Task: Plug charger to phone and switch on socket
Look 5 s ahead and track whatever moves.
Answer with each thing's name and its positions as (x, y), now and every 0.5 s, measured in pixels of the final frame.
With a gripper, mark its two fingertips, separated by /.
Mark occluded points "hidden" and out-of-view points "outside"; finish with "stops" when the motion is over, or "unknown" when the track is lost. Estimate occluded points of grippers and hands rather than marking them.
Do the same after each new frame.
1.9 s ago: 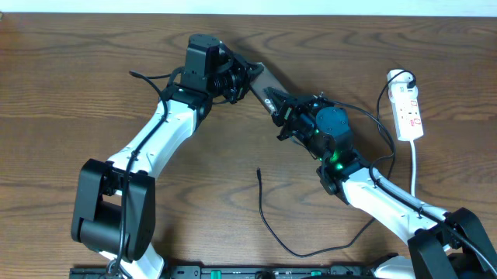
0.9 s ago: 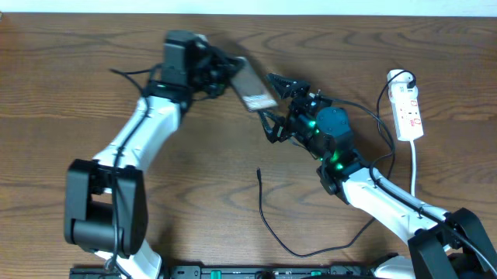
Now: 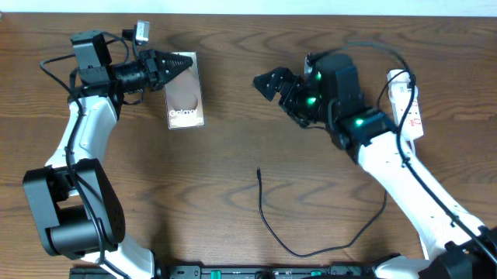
Galaxy smartphone: (183, 91) (171, 89) (160, 90) stops
robot's left gripper: (190, 61)/(191, 61) (176, 59)/(176, 59) (164, 60)/(164, 59) stops
robot's right gripper: (256, 83)/(279, 103) (249, 145)/(285, 151) (239, 168)/(275, 168) (243, 178)/(276, 178) (248, 180)/(277, 181) (253, 179)/(278, 182) (251, 180)/(275, 180) (253, 182)/(277, 180) (260, 181)/(276, 180) (265, 181)/(270, 181) (266, 181)/(270, 180)

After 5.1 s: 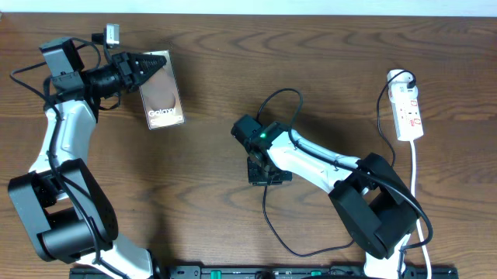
Galaxy smartphone: (160, 90) (160, 90) (160, 90) (160, 90) (160, 90) (158, 83) (161, 69) (171, 66) (173, 67) (173, 65) (173, 62)
black charging cable: (368, 224) (368, 224) (360, 222) (343, 217) (333, 213) (328, 206) (322, 202) (317, 197) (315, 193) stops
robot's left gripper: (164, 60)/(164, 60) (164, 60)/(164, 60) (164, 60)/(164, 60) (164, 60)/(164, 59) (164, 60)/(164, 59) (162, 57)/(162, 57) (162, 32)/(162, 32) (169, 33)/(170, 32) stops
robot's right gripper: (266, 180)/(270, 180) (267, 179)/(269, 179) (263, 175)/(263, 175) (208, 179)/(208, 179) (200, 162)/(200, 162) (203, 150)/(203, 150) (195, 138)/(195, 138) (198, 126)/(198, 126) (197, 118)/(197, 118) (196, 114)/(196, 114) (195, 113)/(195, 113)

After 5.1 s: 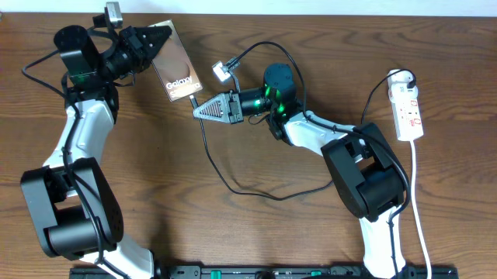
Galaxy smartphone: (173, 62) (179, 61) (179, 62) (180, 64) (181, 66) (183, 69) (175, 81) (164, 95) (165, 114) (178, 133) (182, 143)
black charging cable: (313, 191) (313, 191) (313, 191) (313, 191) (313, 191) (314, 191) (310, 189) (305, 187) (308, 189) (315, 198) (318, 201)
robot's left gripper: (170, 31)/(170, 30) (176, 31)/(176, 30) (176, 31)/(177, 31) (179, 33)/(179, 33) (183, 36)/(184, 35) (187, 40)/(187, 39) (163, 50)/(164, 49) (164, 67)/(164, 67) (168, 87)/(169, 86) (186, 113)/(187, 112) (185, 119)/(186, 119)
robot's right gripper: (195, 113)/(195, 113) (196, 115)/(196, 115) (195, 114)/(195, 114) (194, 116)/(194, 116) (195, 118)/(195, 118) (196, 111)/(197, 110) (197, 109)/(200, 109) (220, 107)/(234, 117) (263, 97)/(291, 104) (270, 97)/(301, 104) (271, 97)/(302, 103)

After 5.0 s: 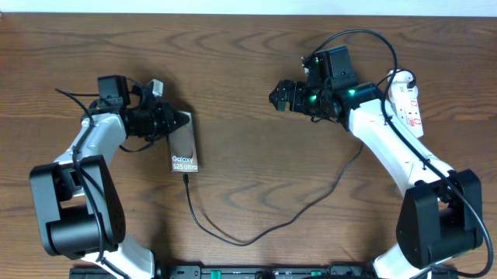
black charging cable: (318, 201) (318, 202) (321, 204) (321, 204) (322, 205) (325, 208) stops
robot's left gripper: (185, 119)/(186, 119) (182, 116)/(183, 115) (182, 121)/(183, 120) (184, 121)/(185, 120) (183, 122)/(187, 119) (183, 123)/(190, 117) (177, 131)/(188, 122) (168, 136)/(181, 126) (162, 135)/(185, 121) (152, 125)/(178, 113) (157, 100)/(183, 94)

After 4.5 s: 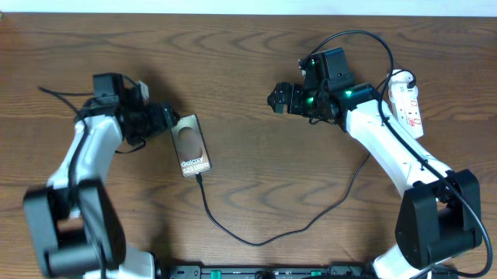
robot's left gripper: (152, 125)/(178, 113) (157, 100)/(183, 94) (159, 104)/(185, 98) (159, 104)/(186, 99) (159, 105)/(186, 100) (160, 106)/(186, 101) stops
robot's right gripper: (270, 99)/(301, 105) (272, 94)/(302, 100) (387, 80)/(418, 99) (429, 96)/(455, 116) (429, 81)/(452, 96) (400, 84)/(422, 93) (395, 89)/(417, 97) (394, 89)/(415, 99) (391, 89)/(412, 98) (392, 90)/(415, 100) (391, 91)/(415, 102)

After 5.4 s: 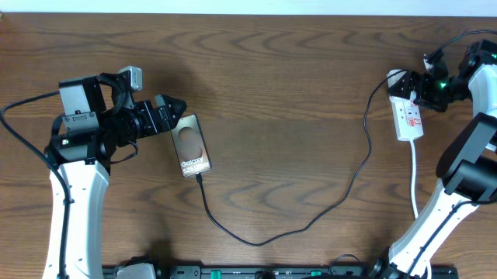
robot's left gripper: (158, 110)/(185, 104) (158, 110)/(185, 104) (158, 110)/(185, 104) (158, 110)/(185, 104) (158, 110)/(185, 104) (158, 110)/(185, 104) (158, 110)/(185, 104) (158, 110)/(185, 104) (158, 111)/(185, 104) (154, 121)/(186, 119) (150, 125)/(187, 134)
robot's right gripper: (390, 90)/(414, 100) (390, 90)/(413, 100) (388, 91)/(412, 100) (390, 91)/(413, 104) (407, 105)/(437, 124) (427, 94)/(462, 115) (428, 77)/(470, 96) stops

